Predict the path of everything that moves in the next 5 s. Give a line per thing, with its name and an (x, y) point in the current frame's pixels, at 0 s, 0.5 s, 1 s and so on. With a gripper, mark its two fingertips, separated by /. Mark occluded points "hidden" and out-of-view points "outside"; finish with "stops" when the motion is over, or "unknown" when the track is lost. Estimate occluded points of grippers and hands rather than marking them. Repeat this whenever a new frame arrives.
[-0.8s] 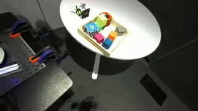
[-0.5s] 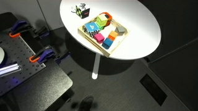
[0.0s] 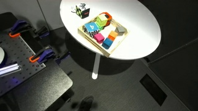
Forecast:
black robot gripper: outside outside outside outside outside outside outside (95, 0)/(103, 6) (97, 2)/(105, 9) (99, 4)/(106, 14) (99, 10)/(105, 19)

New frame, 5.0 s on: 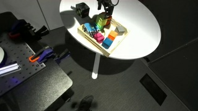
lime green block: (102, 20) (102, 20) (102, 20) (101, 11) (100, 4) (98, 0) (97, 4) (95, 11) (94, 12) (93, 14) (92, 14)
black and green checkered soft cube: (83, 11) (83, 11) (83, 11) (83, 11) (83, 11) (83, 11) (83, 11) (83, 11) (83, 11) (81, 8) (80, 7)
black robot gripper: (99, 10)/(105, 19) (99, 13)/(105, 22) (100, 15)/(104, 21) (101, 6)/(104, 12) outside outside outside (94, 7)/(97, 12) (93, 7)/(98, 14) (93, 2)/(99, 8) (90, 0)/(98, 4)

